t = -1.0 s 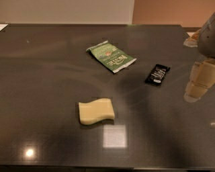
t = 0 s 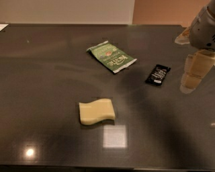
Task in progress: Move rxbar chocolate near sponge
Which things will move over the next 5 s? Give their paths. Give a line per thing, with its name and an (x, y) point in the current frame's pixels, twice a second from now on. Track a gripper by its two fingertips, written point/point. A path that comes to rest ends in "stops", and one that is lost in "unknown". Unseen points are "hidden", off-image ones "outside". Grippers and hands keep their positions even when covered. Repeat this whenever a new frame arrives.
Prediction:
robot gripper: (175, 42)/(185, 92) (168, 43)/(185, 90) (161, 45)/(185, 88) (155, 48)/(186, 87) (151, 54)/(187, 89) (147, 60)/(188, 90) (144, 63)/(187, 89) (141, 63)/(185, 87) (139, 64)/(182, 84) (139, 66)/(178, 84) (143, 70)/(171, 83)

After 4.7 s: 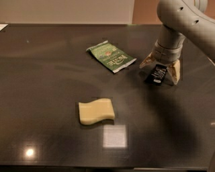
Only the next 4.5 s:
black chocolate rxbar: (158, 75) (158, 75) (157, 75) (157, 76) (157, 81) (152, 92) (146, 102) (138, 104) (129, 105) (123, 106)
robot gripper: (140, 68)/(176, 84) (145, 71)/(169, 82) (148, 72)/(165, 80) (150, 73)/(162, 79) (151, 74)/(157, 79) (145, 84)/(151, 89) (139, 95)/(145, 99) (131, 96)/(141, 103) (122, 97)/(137, 106) (117, 97)/(134, 108)

